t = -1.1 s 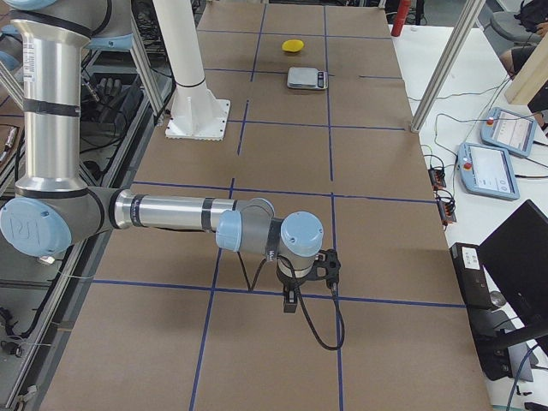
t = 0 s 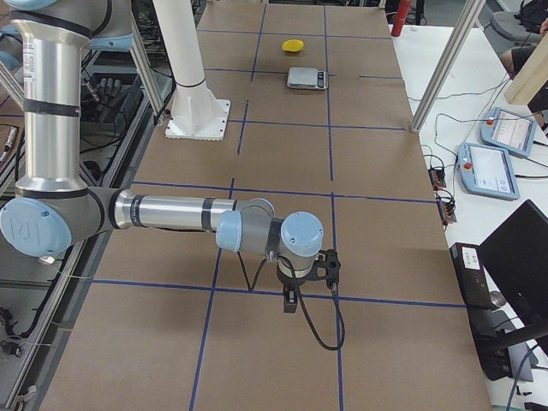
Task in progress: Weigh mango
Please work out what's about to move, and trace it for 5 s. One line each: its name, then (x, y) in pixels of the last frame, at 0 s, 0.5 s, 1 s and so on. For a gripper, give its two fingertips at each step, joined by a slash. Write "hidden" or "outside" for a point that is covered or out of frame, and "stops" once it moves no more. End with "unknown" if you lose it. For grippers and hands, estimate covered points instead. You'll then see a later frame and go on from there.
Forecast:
yellow mango: (293, 45) (293, 45) (293, 45) (292, 44) (291, 41) (292, 42) (299, 47) (307, 53) (310, 61) (307, 70) (307, 70)
right gripper: outside outside outside (296, 46)/(295, 41) (292, 44)/(292, 39) (292, 46)/(292, 41) (300, 52)/(300, 46) (308, 57)/(308, 52) (311, 65)/(311, 59) (307, 74)/(307, 68) (308, 73)/(308, 66)

